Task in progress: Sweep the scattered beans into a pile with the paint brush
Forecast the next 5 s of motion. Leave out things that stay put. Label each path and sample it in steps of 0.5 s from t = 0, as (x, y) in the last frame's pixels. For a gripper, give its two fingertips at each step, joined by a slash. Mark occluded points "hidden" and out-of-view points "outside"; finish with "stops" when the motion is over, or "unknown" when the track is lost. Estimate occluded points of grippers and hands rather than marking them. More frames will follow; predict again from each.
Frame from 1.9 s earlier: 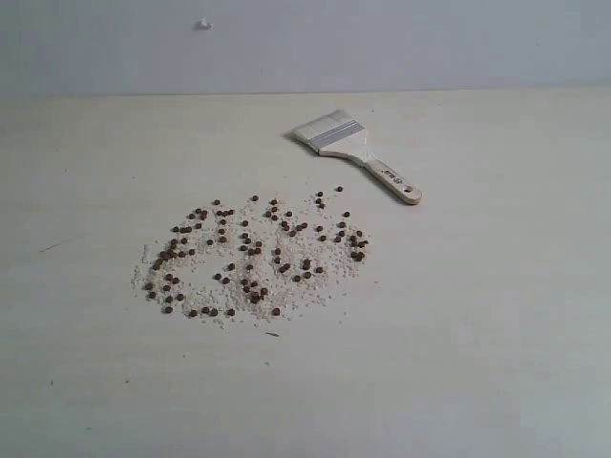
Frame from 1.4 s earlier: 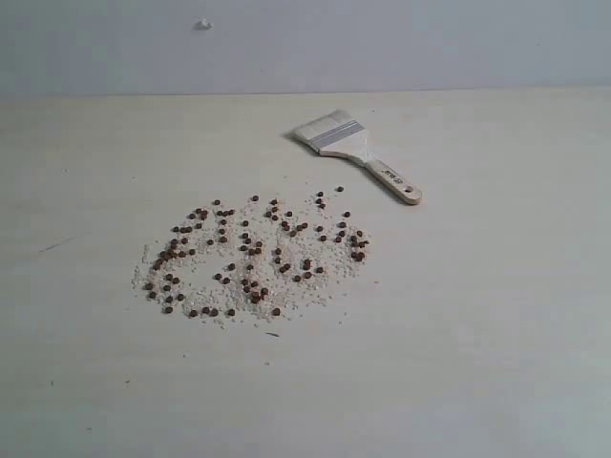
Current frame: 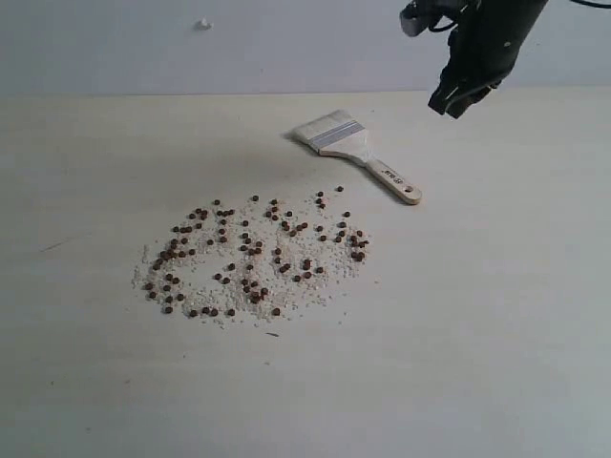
wooden-handled paint brush: (354, 154) (354, 154) (354, 154) (354, 154) (354, 154) (354, 154) (354, 154) (355, 154) (356, 152) (358, 149) (360, 131)
robot's right gripper: (449, 114)/(464, 99) (381, 79)/(404, 60) (360, 88)/(385, 72) (365, 139)/(389, 124) (376, 172)/(400, 156) (370, 179)/(394, 162) (371, 183)/(395, 166) (376, 186)/(399, 168) (381, 183)/(396, 173) (385, 181)/(400, 170) (385, 137)/(402, 126)

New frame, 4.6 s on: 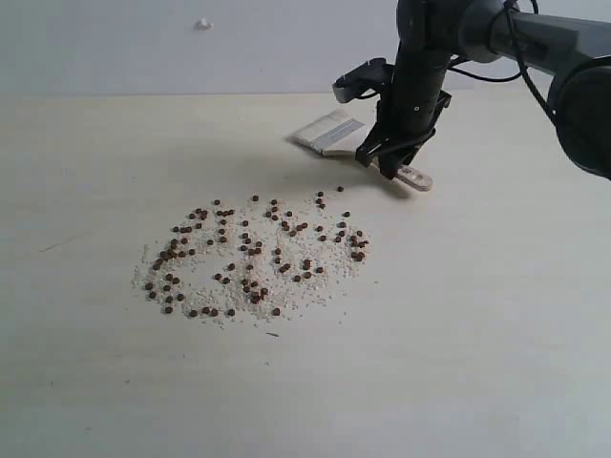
wooden-handled paint brush: (358, 148) (360, 127) (355, 127) (357, 135) (359, 144) (361, 151) (364, 151) (364, 151) (362, 151) (368, 146) (375, 142)
robot's right gripper: (386, 173)/(401, 162) (384, 135)/(402, 124) (376, 115)/(394, 106) (383, 159)/(399, 150) (381, 179)/(396, 170) (387, 180)/(405, 168) (382, 175)/(403, 159) (367, 167)/(388, 151) (360, 165)/(380, 152) (367, 164)/(384, 152) (375, 148)/(392, 138)

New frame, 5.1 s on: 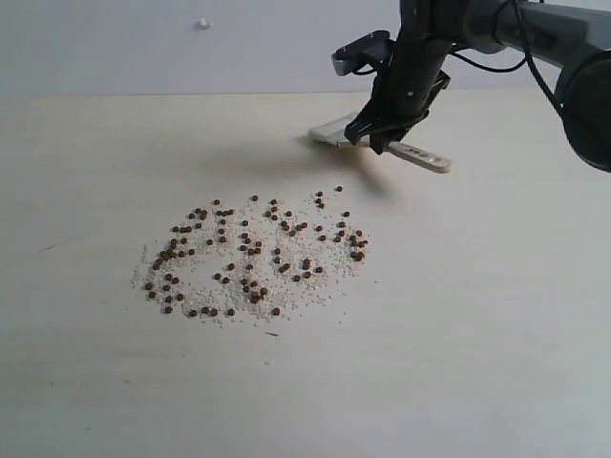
wooden-handled paint brush: (376, 141) (380, 130) (401, 132) (433, 143) (442, 173) (429, 182) (399, 184) (368, 186) (339, 162) (319, 146) (321, 151)
robot's left gripper: outside outside outside outside outside outside outside outside (85, 43)/(85, 43) (186, 129)/(188, 142) (230, 142)/(235, 202)
robot's right gripper: (375, 149)/(392, 138) (371, 126)/(390, 118) (402, 122)/(423, 112) (426, 150)/(450, 140) (427, 180)/(450, 164) (412, 191)/(435, 175) (367, 177)/(387, 164) (361, 192)/(379, 179) (318, 149)/(338, 139) stops

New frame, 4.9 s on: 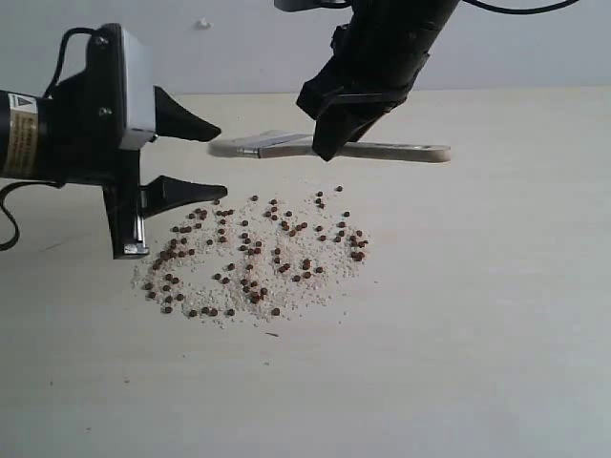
wooden-handled paint brush: (322, 148) (317, 165) (316, 165) (314, 164) (313, 157) (315, 145) (288, 136) (253, 128) (218, 120) (221, 125) (224, 133)
robot's left gripper: (225, 135)/(231, 196) (245, 135)/(251, 193) (269, 140)/(275, 192) (275, 162)/(276, 178) (274, 160)/(276, 175) (277, 167)/(279, 182) (262, 162)/(265, 175) (209, 175)/(211, 186) (205, 157)/(208, 167) (206, 169)/(210, 179) (207, 177)/(210, 188)
robot's right gripper: (318, 152)/(338, 142) (313, 168)/(333, 159) (313, 168)/(332, 159) (311, 166)/(329, 157) (296, 163)/(340, 147) (424, 53)/(478, 44) (494, 44)/(556, 30) (414, 83)/(458, 62) (377, 56)/(414, 34) (327, 106)/(350, 78) (305, 81)/(321, 60)

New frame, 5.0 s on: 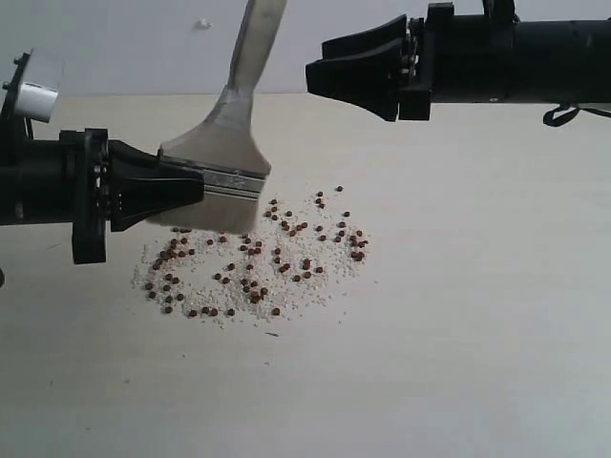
wooden-handled paint brush: (224, 133) (224, 133) (224, 133) (224, 132) (224, 129) (223, 125) (222, 122) (228, 125) (236, 130) (289, 75) (394, 77)
robot's left gripper: (207, 177)/(210, 188) (208, 179)/(210, 189) (208, 178)/(210, 189) (207, 176)/(210, 187) (207, 174)/(210, 185) (207, 170)/(210, 181) (206, 167)/(209, 178) (206, 167)/(209, 178) (201, 152)/(212, 180) (179, 145)/(189, 168) (149, 142)/(149, 142)
robot's right gripper: (305, 81)/(321, 60) (260, 69)/(275, 46) (248, 63)/(263, 42) (215, 55)/(230, 30) (214, 57)/(229, 33) (210, 36)/(225, 13) (210, 29)/(214, 21) (211, 30)/(217, 24) (217, 23)/(221, 20) outside outside

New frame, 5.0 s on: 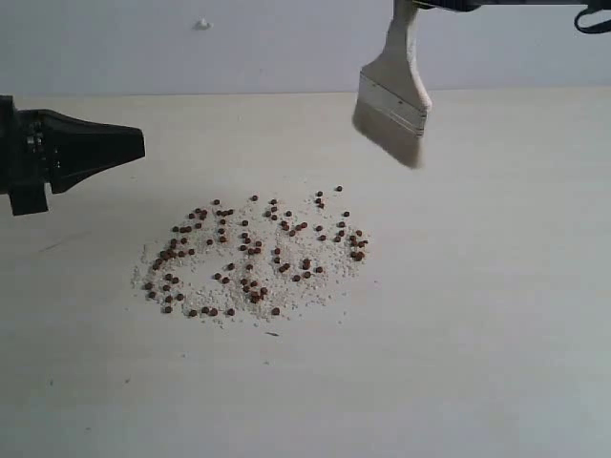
wooden-handled paint brush: (394, 77) (485, 135) (509, 170) (495, 182) (495, 185) (508, 175) (494, 157) (495, 168) (529, 159) (511, 157) (493, 158)
robot's left gripper: (149, 142)/(149, 142) (72, 164)/(72, 164) (43, 257)/(43, 257) (87, 347)/(87, 347) (90, 355)/(90, 356) (90, 356)/(91, 356) (90, 356)/(91, 356) (90, 356)/(91, 356) (90, 356)/(91, 356) (90, 356)/(91, 356) outside
robot's right gripper: outside (488, 39)/(500, 38) (510, 81)/(522, 79) (481, 80)/(493, 78) (485, 91)/(496, 89) (528, 59)/(540, 61) (508, 36)/(520, 37) (503, 80)/(514, 79) (569, 60)/(582, 60) (506, 92)/(518, 92) (512, 71)/(523, 71)

